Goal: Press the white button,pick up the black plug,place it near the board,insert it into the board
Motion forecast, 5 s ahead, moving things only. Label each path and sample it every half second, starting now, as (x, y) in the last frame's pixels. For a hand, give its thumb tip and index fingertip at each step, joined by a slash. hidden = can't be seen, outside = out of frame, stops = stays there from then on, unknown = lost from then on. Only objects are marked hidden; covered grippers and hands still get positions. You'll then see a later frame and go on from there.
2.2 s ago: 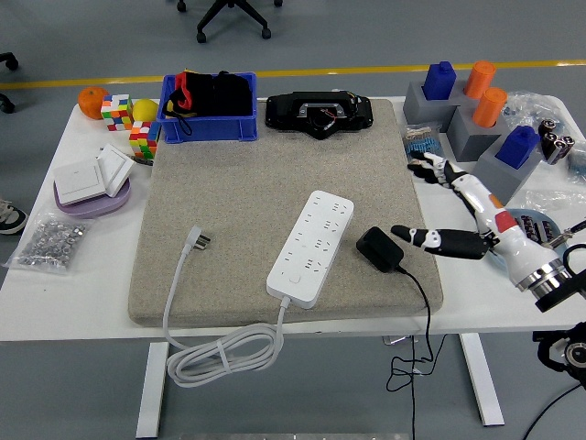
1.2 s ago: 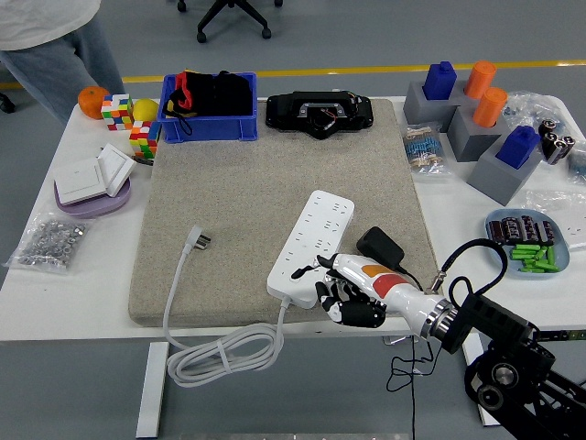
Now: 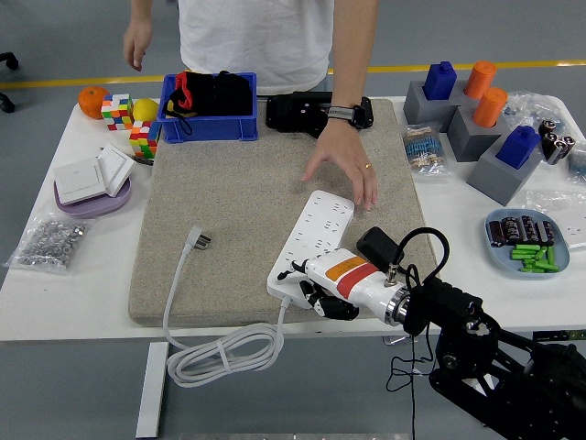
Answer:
bundled white power cord: (223, 348) (223, 348) (223, 348) (223, 348) (223, 348) (223, 348) (223, 348) (223, 348) (223, 350) (238, 359) (296, 373)
white and black robot hand: (302, 282)/(278, 278) (309, 281)/(286, 277) (318, 279)/(293, 274) (320, 282)/(293, 275) (314, 271)/(289, 266) (322, 258)/(303, 235) (331, 251)/(323, 206) (340, 263)/(347, 204) (361, 266)/(368, 215) (366, 267)/(373, 219) (370, 267)/(376, 219)
human hand on the left: (138, 66)/(139, 71) (160, 90)/(160, 95) (165, 99)/(146, 101) (165, 99)/(145, 101) (165, 99)/(145, 101) (165, 99)/(145, 101) (151, 91)/(133, 92) (132, 99)/(122, 100) (269, 258)/(274, 280) stops
human hand on the right: (305, 179)/(358, 203) (302, 203)/(354, 221) (305, 203)/(355, 216) (305, 203)/(356, 216) (305, 202)/(355, 216) (304, 200)/(357, 211) (318, 176)/(367, 184) (363, 89)/(388, 98) (316, 96)/(341, 96) stops

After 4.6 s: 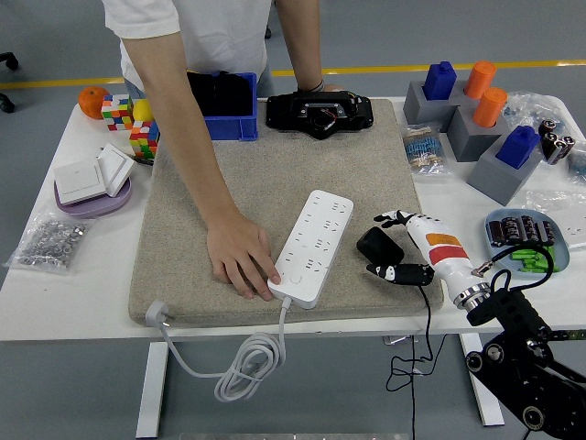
black plug adapter: (380, 249) (380, 249) (380, 248) (380, 245) (377, 236) (374, 229) (373, 226) (372, 216) (363, 215) (359, 212) (363, 198)
bundled white power cord: (242, 361) (309, 376) (299, 376) (304, 375) (296, 375) (287, 375) (277, 376) (288, 375) (281, 375) stops
white and black robot hand: (367, 267)/(374, 219) (371, 267)/(376, 219) (373, 265)/(376, 224) (375, 261)/(375, 227) (371, 254)/(377, 222) (368, 247)/(379, 217) (367, 244)/(378, 215) (365, 236)/(375, 205) (357, 235)/(367, 204) (352, 231)/(363, 201) (356, 218)/(369, 188)
human hand on the left: (269, 257)/(278, 281) (271, 255)/(278, 281) (271, 255)/(278, 281) (270, 255)/(278, 281) (270, 255)/(278, 281) (272, 255)/(279, 281) (281, 252)/(279, 281) (289, 245)/(278, 284) (290, 246)/(277, 293) stops

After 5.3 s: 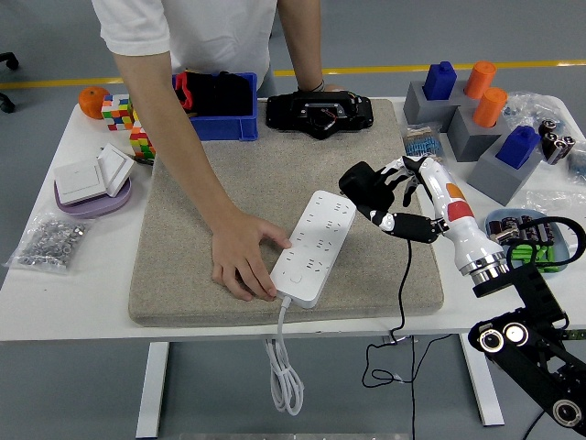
black plug adapter: (366, 187) (374, 206) (357, 230) (362, 211) (403, 172) (375, 226) (362, 201) (375, 195) (355, 220) (335, 228) (331, 232)
white and black robot hand: (358, 207)/(373, 177) (366, 226)/(380, 196) (350, 249)/(362, 218) (354, 230)/(367, 200) (394, 192)/(409, 162) (366, 244)/(380, 216) (354, 221)/(367, 190) (366, 213)/(381, 184) (348, 237)/(361, 208) (330, 247)/(341, 216) (326, 251)/(336, 220)

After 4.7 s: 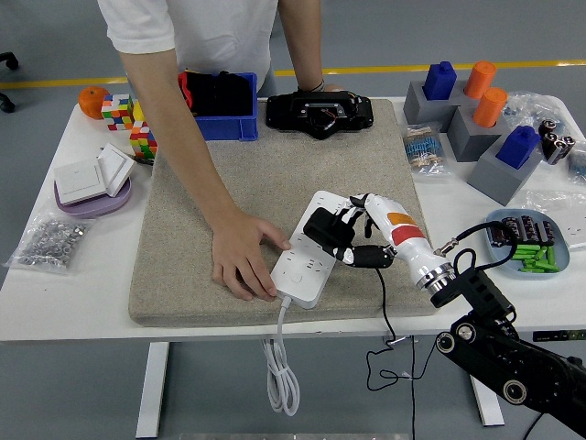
black plug adapter: (329, 229) (332, 235) (336, 237) (336, 238) (338, 237) (336, 237) (333, 238) (335, 239) stops
white and black robot hand: (323, 248)/(334, 217) (328, 252)/(337, 222) (331, 255)/(341, 225) (332, 256)/(342, 226) (333, 255)/(344, 225) (331, 255)/(342, 225) (328, 257)/(339, 227) (330, 258)/(341, 228) (331, 258)/(343, 228) stops

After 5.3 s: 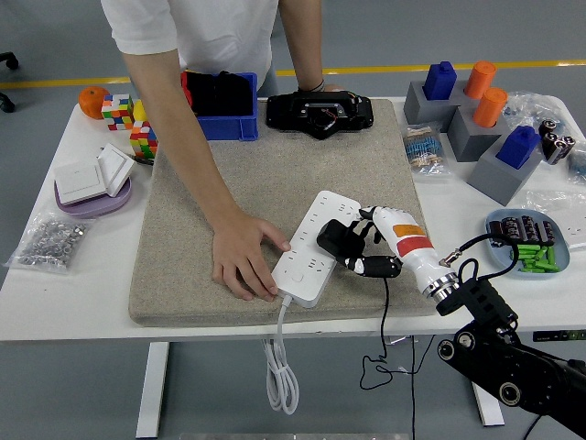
white and black robot hand: (337, 258)/(348, 229) (335, 258)/(346, 229) (335, 261)/(345, 230) (335, 264)/(342, 232) (335, 264)/(342, 231) (334, 264)/(342, 231) (333, 262)/(340, 210) (330, 262)/(336, 203) (321, 270)/(326, 221) (319, 271)/(325, 227) (324, 269)/(329, 228)

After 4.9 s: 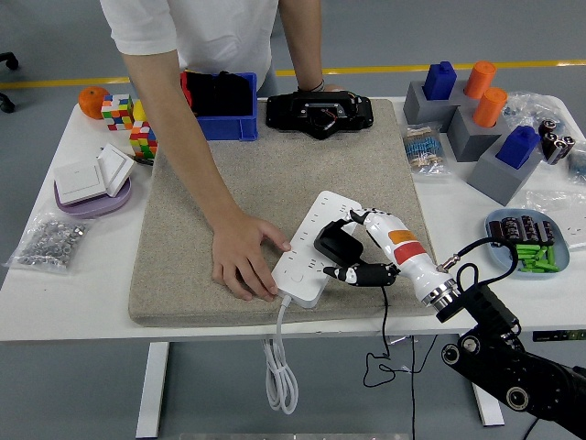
black plug adapter: (339, 244) (339, 243) (336, 242) (336, 242) (336, 243) (334, 244) (332, 245) (330, 241) (330, 238) (332, 237) (327, 237)
bundled white power cord: (280, 375) (279, 375) (277, 375) (277, 375) (277, 375) (277, 375) (270, 376) (229, 385) (183, 354) (212, 258) (210, 251)
white and black robot hand: (323, 269)/(328, 227) (328, 269)/(331, 229) (314, 269)/(314, 231) (313, 263)/(314, 223) (321, 267)/(323, 227) (325, 275)/(327, 235) (325, 259)/(327, 217) (347, 224)/(352, 181) (405, 182)/(420, 139) (472, 156)/(500, 111) (509, 154)/(541, 113)
human hand on the left: (289, 247)/(277, 292) (288, 248)/(276, 292) (289, 249)/(276, 293) (289, 249)/(276, 293) (289, 249)/(276, 293) (277, 265)/(274, 298) (272, 316)/(273, 339) (250, 354)/(250, 382) (233, 343)/(207, 371) (218, 237)/(193, 268) (168, 212)/(159, 241)
human hand on the right: (316, 96)/(341, 96) (316, 96)/(341, 96) (316, 96)/(341, 96) (354, 98)/(367, 108) (334, 157)/(372, 170) (312, 202)/(367, 212) (312, 205)/(364, 216) (308, 203)/(360, 214) stops

